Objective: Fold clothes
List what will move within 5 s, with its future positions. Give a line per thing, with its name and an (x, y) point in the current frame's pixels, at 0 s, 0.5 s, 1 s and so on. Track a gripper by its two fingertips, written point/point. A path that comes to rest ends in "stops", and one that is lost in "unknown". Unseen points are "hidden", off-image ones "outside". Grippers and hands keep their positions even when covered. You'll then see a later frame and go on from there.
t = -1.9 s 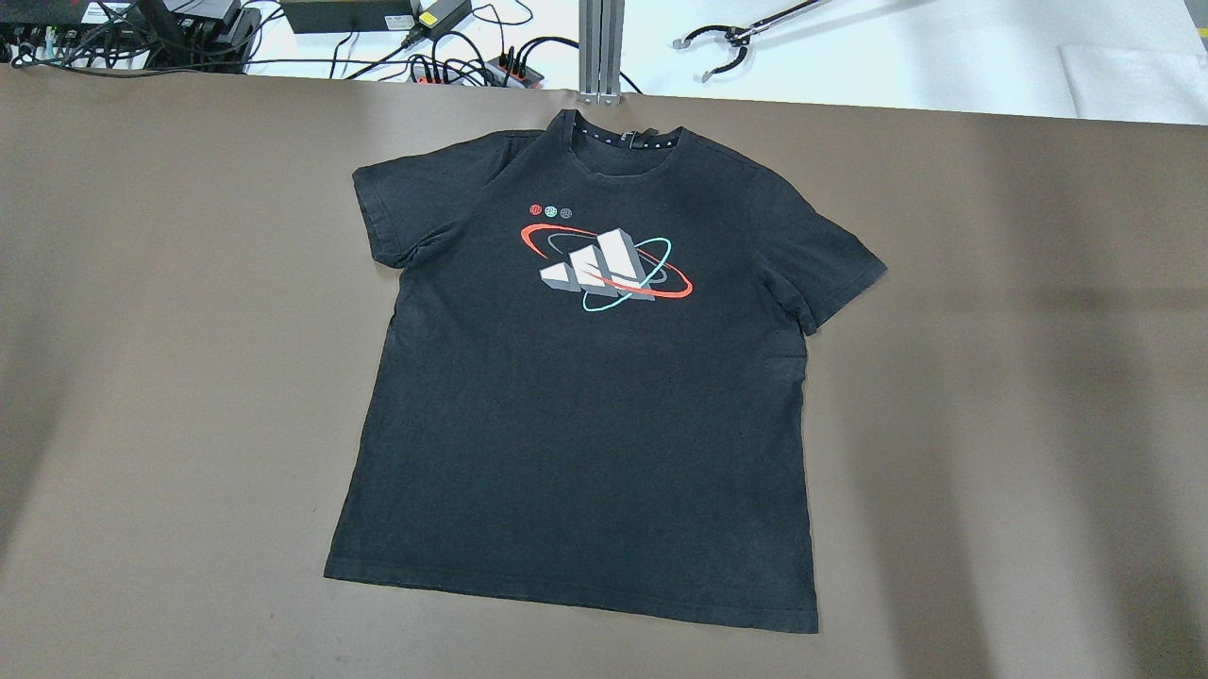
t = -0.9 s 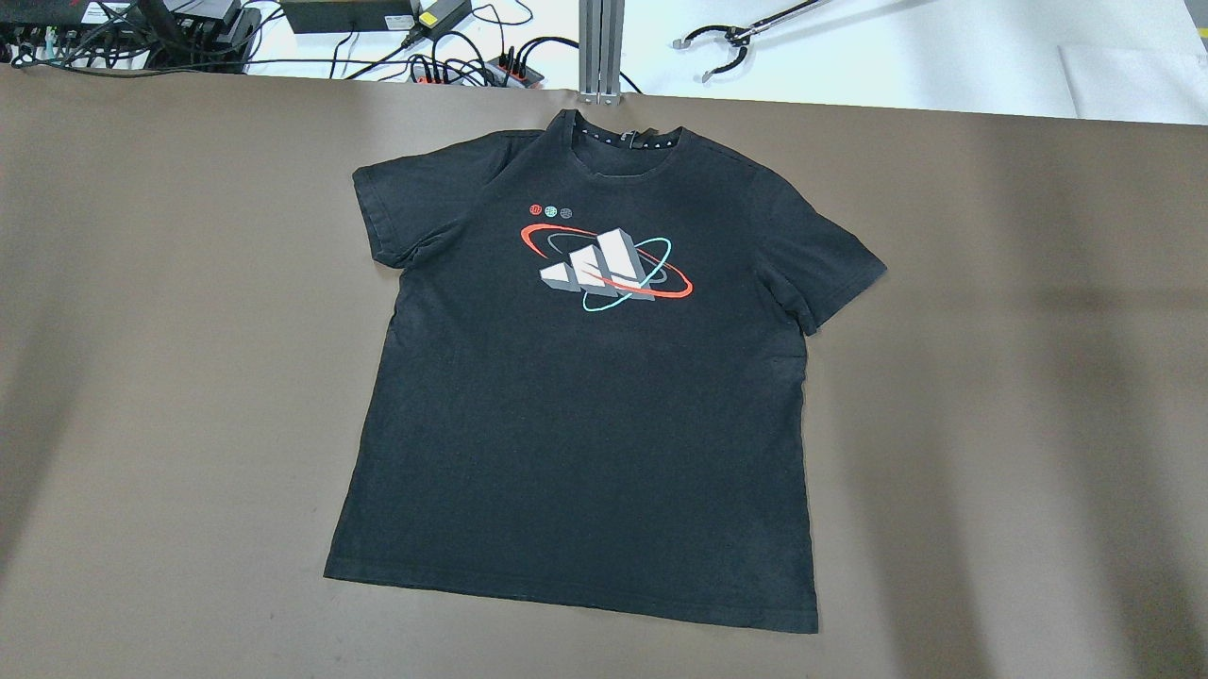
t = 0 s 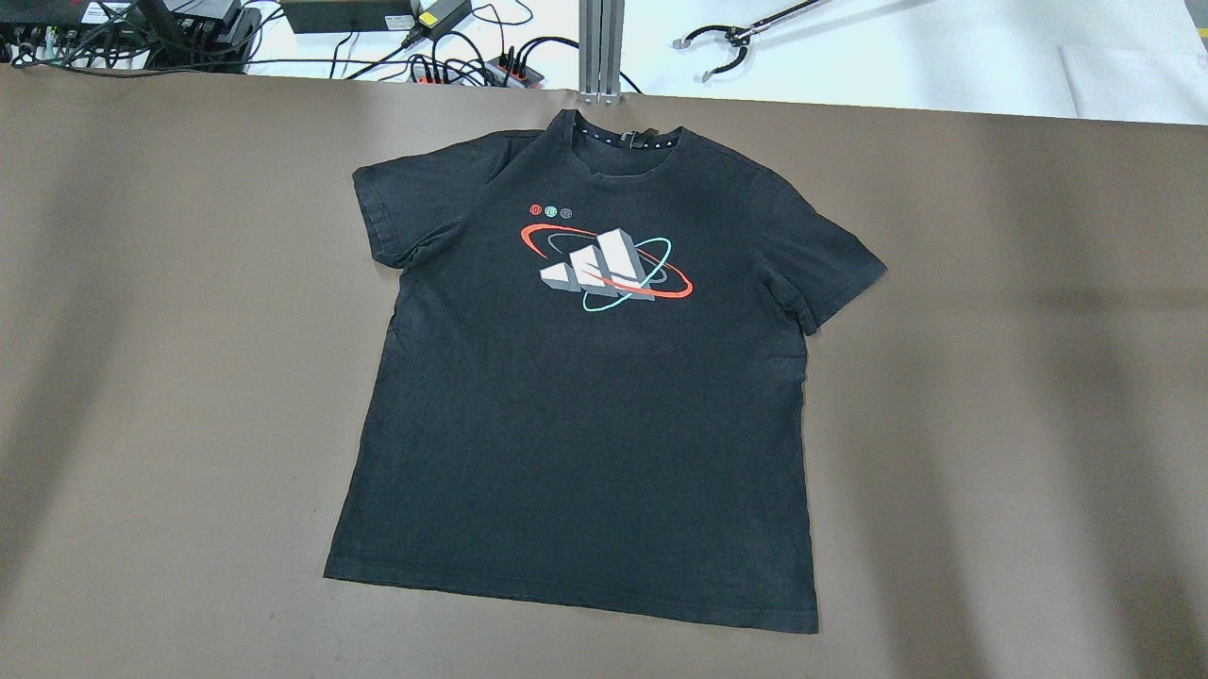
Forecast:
robot's left gripper: outside outside (121, 135)/(181, 160) (262, 160)/(316, 172) (316, 182)/(366, 193) (335, 180)/(381, 190) (345, 181)/(371, 187) (362, 179)/(363, 179) (353, 153)/(354, 153) (396, 152)/(397, 152) (486, 190)/(487, 190)
robot's right gripper: outside outside (1019, 256)/(1086, 232) (934, 276)/(997, 258) (928, 277)/(990, 259) stops

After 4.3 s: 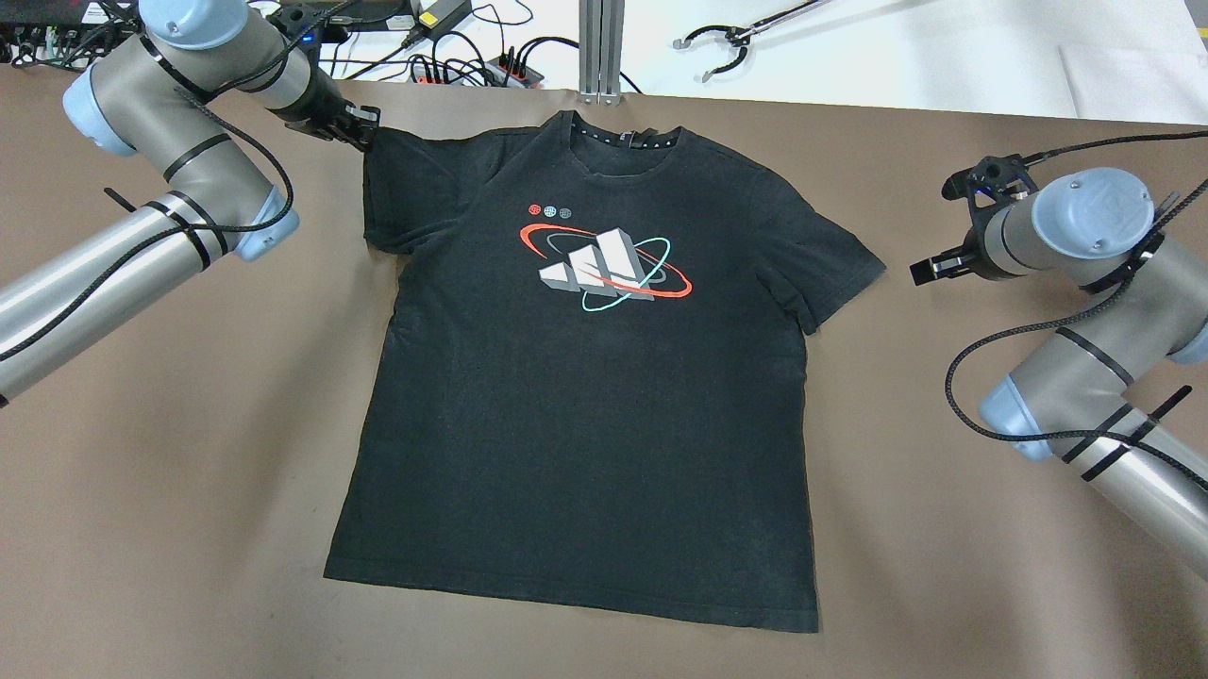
robot's left gripper: (372, 148)/(373, 148) (458, 176)/(460, 176) (531, 207)/(533, 206) (554, 233)/(567, 231) (540, 238)/(596, 229) (539, 244)/(599, 235) (540, 247)/(600, 239) (541, 247)/(601, 239) (541, 236)/(602, 227) (513, 216)/(573, 211) (475, 214)/(533, 215)
robot's right gripper: (924, 273)/(987, 255) (925, 274)/(987, 256) (923, 275)/(985, 257) (922, 276)/(985, 258) (878, 253)/(939, 243) (847, 251)/(902, 246) (850, 261)/(896, 259) (860, 265)/(886, 264) (860, 251)/(860, 251) (784, 201)/(784, 201) (666, 183)/(666, 183)

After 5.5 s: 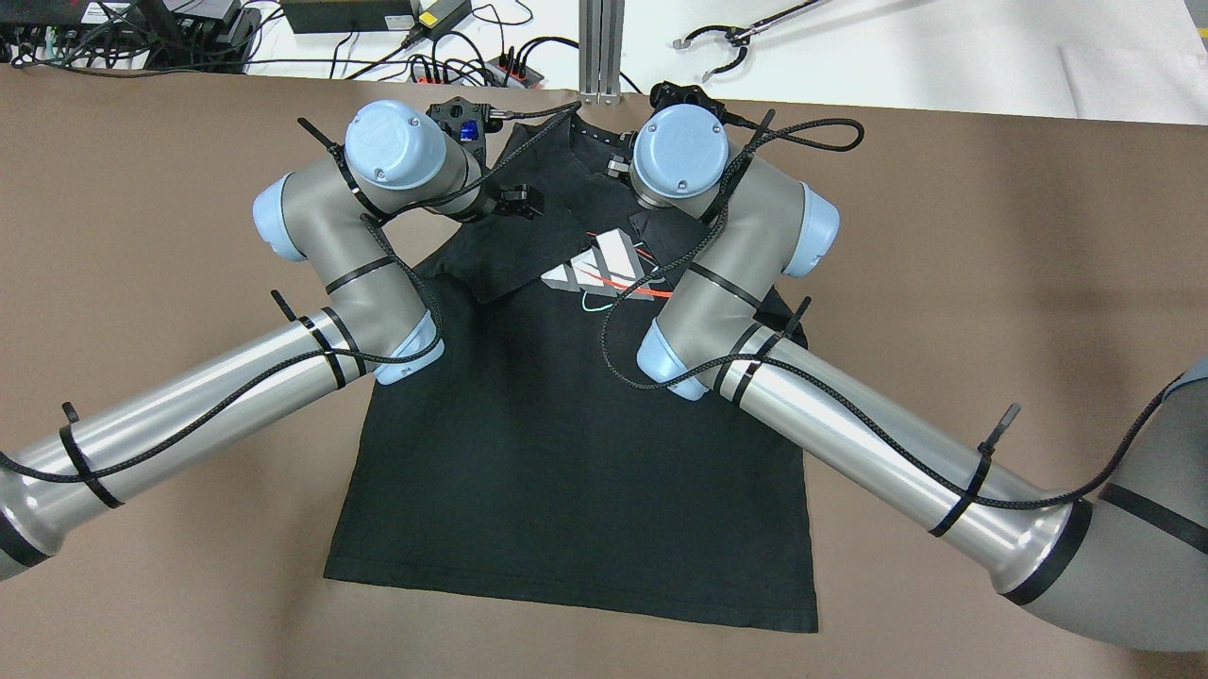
robot's left gripper: (473, 213)/(530, 214) (473, 211)/(531, 212) (483, 216)/(541, 215) (484, 268)/(542, 254) (446, 374)/(503, 355) (394, 471)/(453, 449) (319, 574)/(381, 555) (305, 597)/(369, 580) (314, 591)/(370, 575) (322, 579)/(360, 568) (333, 568)/(352, 562)
robot's right gripper: (647, 189)/(655, 192) (622, 184)/(673, 195) (637, 191)/(703, 203) (678, 257)/(745, 274) (717, 369)/(784, 389) (762, 449)/(819, 479) (798, 517)/(849, 550) (796, 528)/(849, 560) (794, 531)/(847, 563) stops

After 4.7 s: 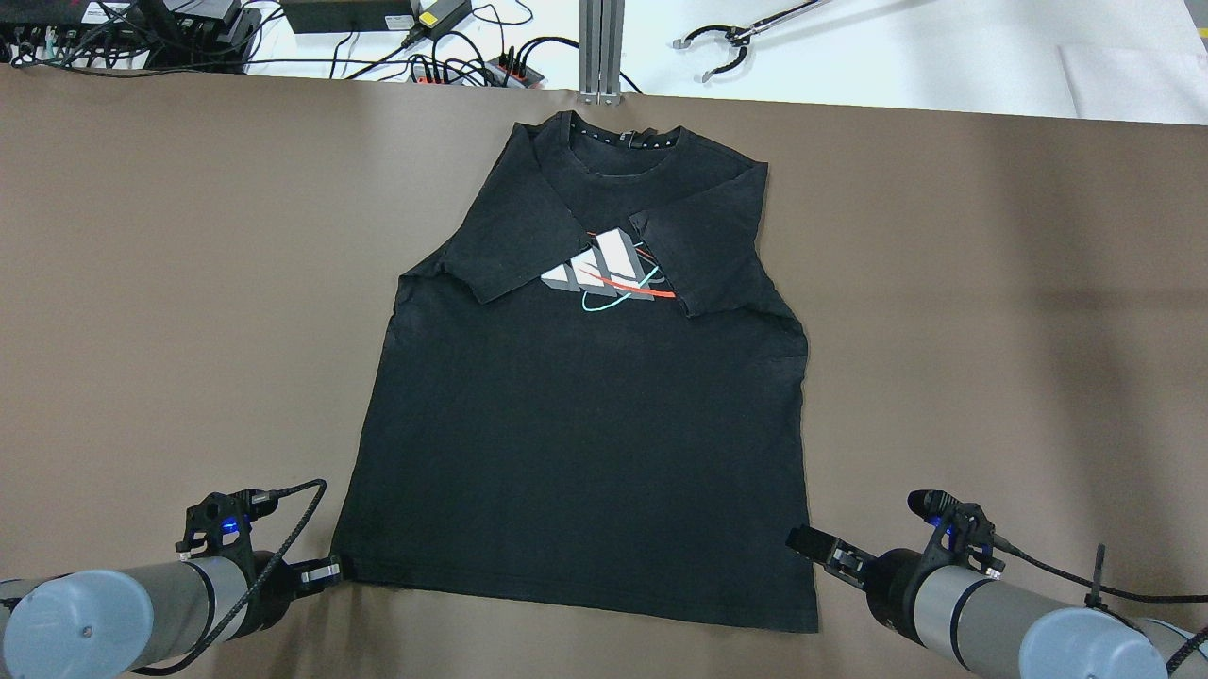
black t-shirt: (593, 392) (593, 392) (593, 392) (593, 392) (593, 392) (592, 392) (589, 389) (578, 378) (539, 503) (532, 499) (531, 458)
robot's left gripper: (330, 575)/(355, 568) (341, 562)/(343, 562) (340, 561)/(342, 560) (340, 561)/(342, 560) (339, 561)/(341, 560) (341, 558)/(343, 558) (337, 519)/(339, 519) (318, 485)/(320, 484) outside (283, 486)/(285, 485) (285, 352)/(287, 351)
robot's right gripper: (791, 536)/(844, 568) (792, 539)/(845, 571) (784, 579)/(836, 609) (790, 606)/(824, 626) (804, 611)/(814, 616) (802, 612)/(802, 612) (790, 602)/(790, 602) (767, 577)/(768, 577) outside (809, 671)/(810, 672) (812, 488)/(813, 488)

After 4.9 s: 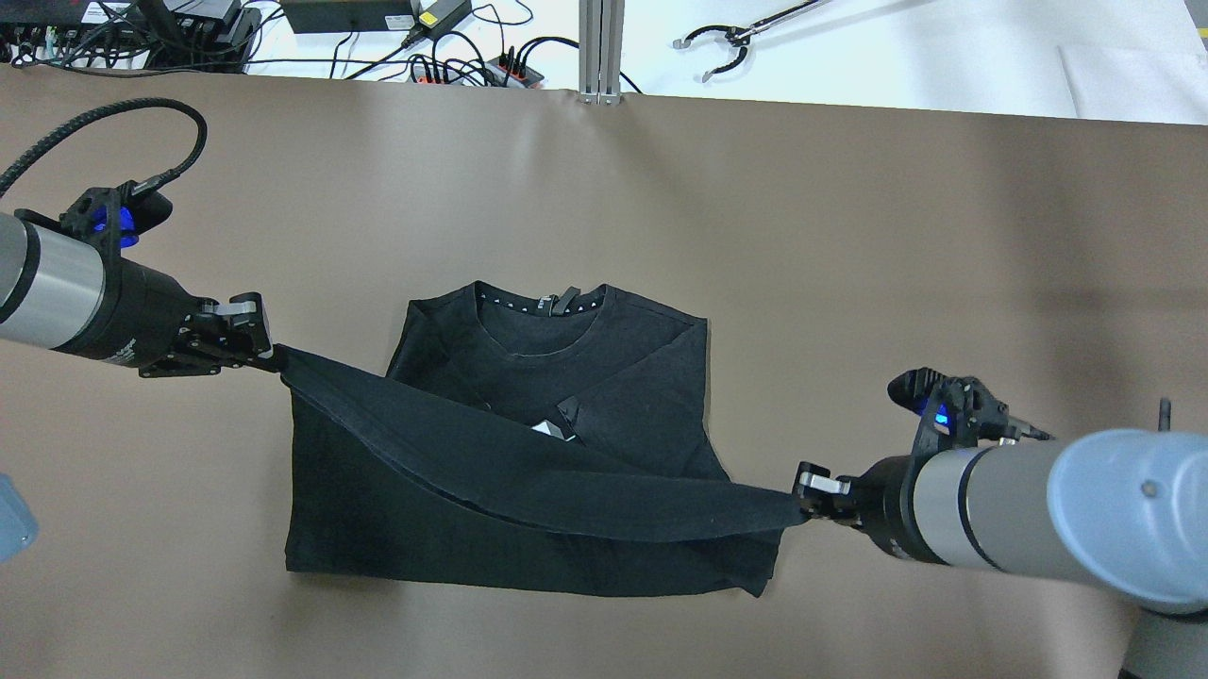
black t-shirt: (528, 460) (543, 444) (541, 431) (537, 432) (538, 432) (538, 432) (538, 432) (537, 431) (532, 426) (535, 407) (565, 360)
robot's left gripper: (285, 362)/(287, 361) (314, 305)/(316, 304) (328, 285)/(329, 284) (307, 283)/(337, 276) (257, 343)/(322, 334) (261, 455)/(323, 456) (276, 497)/(335, 501) (304, 507)/(334, 509) (313, 500)/(315, 500) (319, 381)/(321, 381) (451, 211)/(453, 211)
robot's right gripper: (805, 506)/(806, 506) (818, 393)/(818, 394) (785, 348)/(786, 349) (757, 323)/(789, 333) (736, 320)/(804, 338) (737, 326)/(806, 344) stops

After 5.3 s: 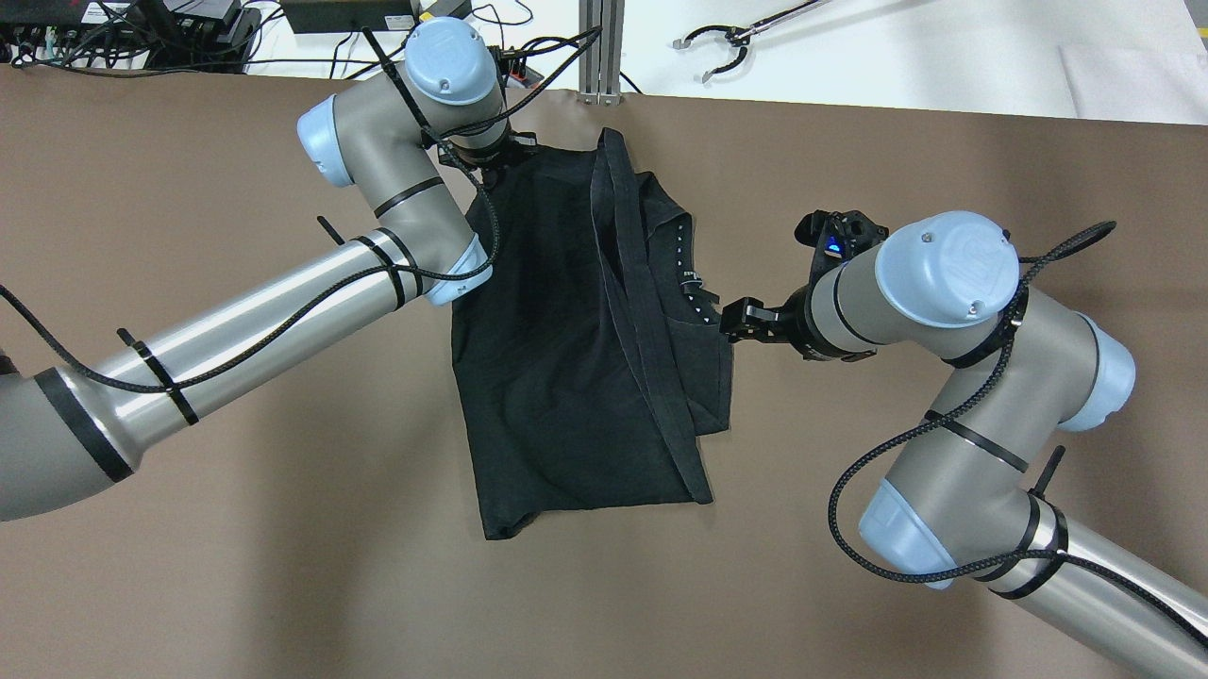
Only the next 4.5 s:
robot's left gripper: (496, 172)/(498, 172) (496, 158)/(501, 158) (425, 104)/(466, 99) (349, 116)/(408, 110) (343, 128)/(403, 124) (352, 142)/(411, 138) (352, 146)/(411, 143) (356, 156)/(414, 153) stops
robot's right gripper: (734, 335)/(802, 351) (730, 339)/(798, 356) (695, 324)/(763, 338) (598, 272)/(662, 285) (570, 294)/(627, 295) (594, 298)/(614, 297) (620, 279)/(620, 279) (637, 261)/(639, 261) (586, 248)/(628, 253) (594, 255)/(617, 258)

